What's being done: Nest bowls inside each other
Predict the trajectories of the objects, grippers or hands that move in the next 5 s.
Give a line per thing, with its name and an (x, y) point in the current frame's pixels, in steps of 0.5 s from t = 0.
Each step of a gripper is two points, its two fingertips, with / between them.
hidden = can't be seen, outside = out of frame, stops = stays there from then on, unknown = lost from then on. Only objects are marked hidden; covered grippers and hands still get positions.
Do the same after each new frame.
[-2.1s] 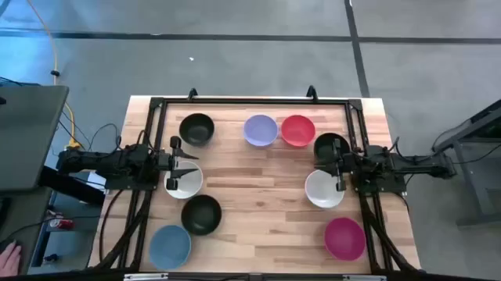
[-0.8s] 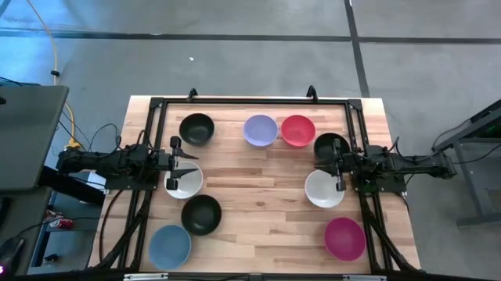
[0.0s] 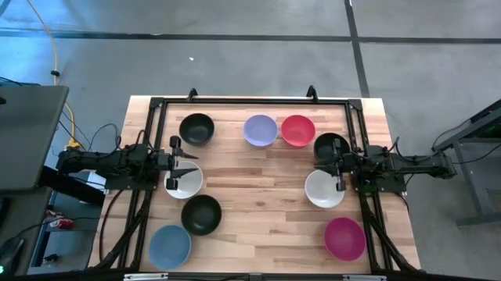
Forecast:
robot's right gripper: (314, 167)/(313, 165) (314, 167)/(313, 165) (316, 163)/(316, 162) (317, 156)/(317, 154) (328, 137)/(329, 136) (348, 121)/(349, 119) (333, 129)/(333, 127) (320, 114)/(320, 113) (316, 115)/(318, 113) (312, 114)/(315, 112) (310, 118)/(313, 116)

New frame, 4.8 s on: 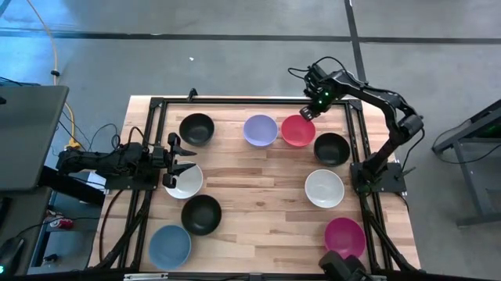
red bowl: (297, 130) (297, 130) (297, 130) (297, 129) (291, 118) (277, 117) (267, 124) (262, 129) (261, 130) stops
robot's left gripper: (197, 155)/(197, 164) (198, 155)/(197, 164) (198, 155)/(197, 164) (198, 155)/(197, 164) (198, 155)/(197, 164) (197, 155)/(197, 164) (198, 156)/(197, 165) (199, 157)/(198, 166) (199, 158)/(198, 166) (199, 158)/(199, 167) (192, 134)/(196, 141)
robot's right gripper: (311, 116)/(314, 114) (312, 122)/(314, 120) (308, 123)/(310, 121) (310, 121)/(310, 121) (303, 107)/(304, 107) (291, 108)/(291, 108) (273, 113)/(273, 113) (270, 120)/(270, 120) (269, 122)/(271, 121) (271, 118)/(274, 114) (280, 109)/(280, 103)

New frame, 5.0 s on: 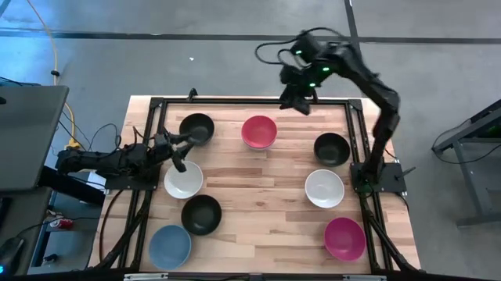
black bowl: (196, 130) (196, 130) (196, 130) (196, 130) (196, 130) (196, 130) (196, 130) (196, 130) (197, 130) (198, 130) (207, 124)
robot's left gripper: (192, 134)/(196, 141) (193, 137)/(195, 144) (193, 140)/(194, 148) (174, 112)/(180, 117) (188, 103)/(194, 109) (183, 102)/(187, 109) (185, 108)/(189, 113) (183, 111)/(187, 116) (186, 114)/(191, 119) (188, 117)/(189, 117) (194, 118)/(195, 118)
robot's right gripper: (280, 109)/(280, 103) (318, 114)/(313, 105) (352, 122)/(347, 112) (355, 116)/(352, 105) (338, 116)/(335, 106) (343, 117)/(340, 107) (338, 116)/(335, 106) (323, 115)/(320, 106) stops

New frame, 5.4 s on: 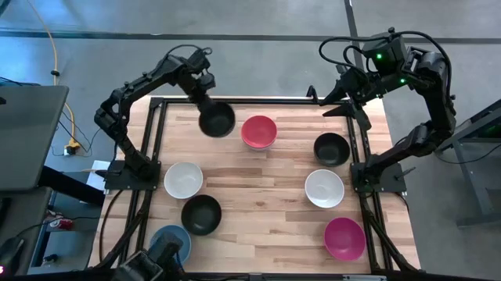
red bowl: (259, 132) (258, 132) (256, 133) (254, 133) (254, 138) (254, 143) stops
lavender bowl: (259, 134) (258, 135) (256, 135) (254, 136) (254, 140) (254, 145) stops
black bowl: (217, 119) (229, 123) (241, 127) (253, 130) (254, 135) (254, 140) stops
robot's left gripper: (209, 106)/(209, 106) (241, 104)/(241, 104) (252, 111)/(252, 111) (245, 116)/(245, 116) (246, 122)/(246, 122) (246, 125)/(246, 125) (247, 126)/(249, 132) (239, 110)/(241, 119) (231, 98)/(232, 109) (225, 104)/(225, 116) (224, 106)/(224, 118)
robot's right gripper: (322, 116)/(319, 107) (322, 116)/(319, 107) (322, 115)/(319, 107) (321, 115)/(318, 106) (315, 115)/(313, 106) (314, 109)/(313, 101) (314, 100)/(318, 94) (333, 128)/(339, 124) (346, 143)/(353, 140) (345, 144)/(352, 142) (344, 139)/(350, 137)

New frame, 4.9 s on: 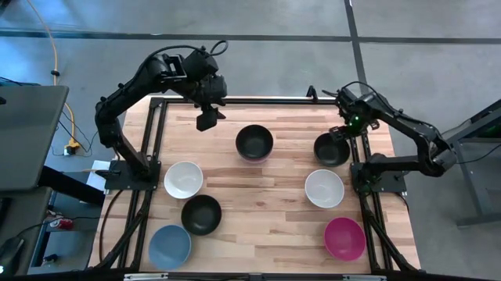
black bowl: (332, 149) (332, 149) (330, 149) (326, 150) (321, 145) (312, 134) (303, 122) (291, 120) (274, 130) (258, 140) (256, 143)
robot's left gripper: (224, 106)/(225, 118) (210, 98)/(211, 110) (200, 101)/(202, 113) (198, 102)/(201, 113) (201, 103)/(204, 114) (201, 102)/(204, 113) (199, 99)/(202, 111) (186, 97)/(190, 108) (179, 106)/(183, 116) stops
robot's right gripper: (345, 139)/(352, 137) (344, 142)/(351, 140) (345, 155)/(352, 153) (338, 149)/(343, 148) (337, 145)/(337, 144) (333, 144)/(333, 144) (329, 121)/(329, 121) (298, 113)/(298, 113) (273, 125)/(273, 125) (270, 132)/(270, 132) (272, 132)/(272, 132)

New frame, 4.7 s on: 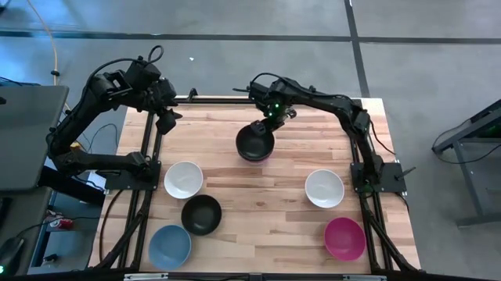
white bowl: (183, 180) (183, 180) (183, 180) (183, 180) (183, 180) (183, 180) (186, 180) (194, 176) (207, 159) (228, 142) (248, 136)
robot's left gripper: (177, 105)/(181, 116) (177, 106)/(181, 116) (174, 129)/(175, 139) (177, 156)/(178, 165) (180, 154)/(181, 163) (180, 159)/(182, 168) (182, 163)/(182, 165) (188, 164)/(188, 164) (201, 146)/(201, 146) (223, 124)/(223, 124) (246, 117)/(246, 117)
robot's right gripper: (270, 133)/(270, 133) (270, 133)/(272, 132) (261, 127)/(267, 121) (261, 130)/(264, 122) (271, 146)/(273, 137) (276, 149)/(279, 139) (284, 148)/(287, 137) (290, 149)/(294, 141) (297, 168)/(301, 163) (322, 190)/(328, 185) (333, 198)/(340, 192)

